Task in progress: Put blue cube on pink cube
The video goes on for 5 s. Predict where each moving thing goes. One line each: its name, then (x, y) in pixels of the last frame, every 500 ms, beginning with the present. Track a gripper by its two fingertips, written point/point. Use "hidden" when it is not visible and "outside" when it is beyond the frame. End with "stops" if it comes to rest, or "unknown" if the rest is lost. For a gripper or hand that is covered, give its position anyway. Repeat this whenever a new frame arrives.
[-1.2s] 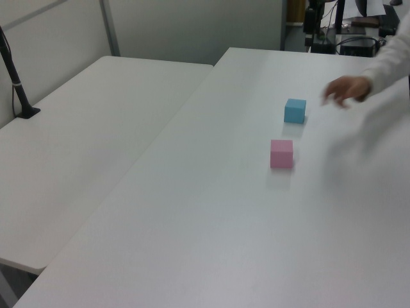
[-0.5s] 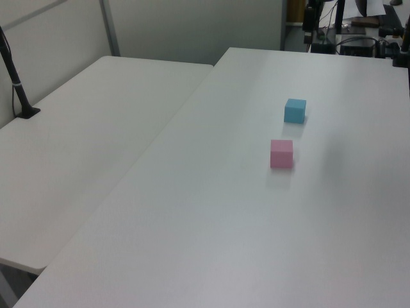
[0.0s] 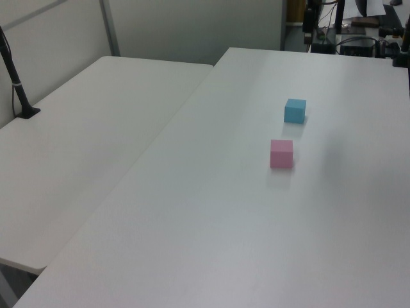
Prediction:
blue cube: (295, 111) (295, 111) (295, 111) (295, 111) (295, 111) (295, 111) (295, 111) (295, 111) (295, 110) (297, 102) (302, 74)
robot gripper: (307, 44)/(315, 33) (308, 45)/(315, 34) (312, 45)/(318, 34) (311, 43)/(317, 32) (310, 42)/(315, 31) (301, 64)/(307, 51) (300, 90)/(306, 76) (297, 106)/(304, 92) (295, 112)/(301, 100) (298, 104)/(301, 95) (303, 76)/(307, 68)

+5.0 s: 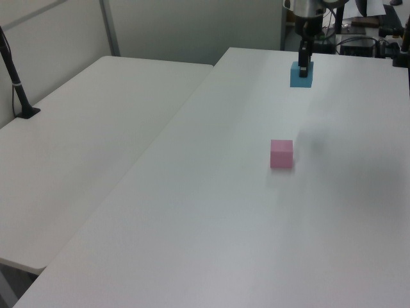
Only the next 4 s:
blue cube: (302, 74) (294, 82) (287, 105) (285, 123) (283, 133) (281, 138) stops
robot gripper: (303, 76)/(307, 68) (297, 84)/(300, 75) (290, 107)/(294, 98) (287, 126)/(291, 116) (285, 136)/(289, 126) (283, 139)/(288, 124) (288, 109)/(297, 92) (303, 64)/(313, 51) (316, 43)/(325, 31)

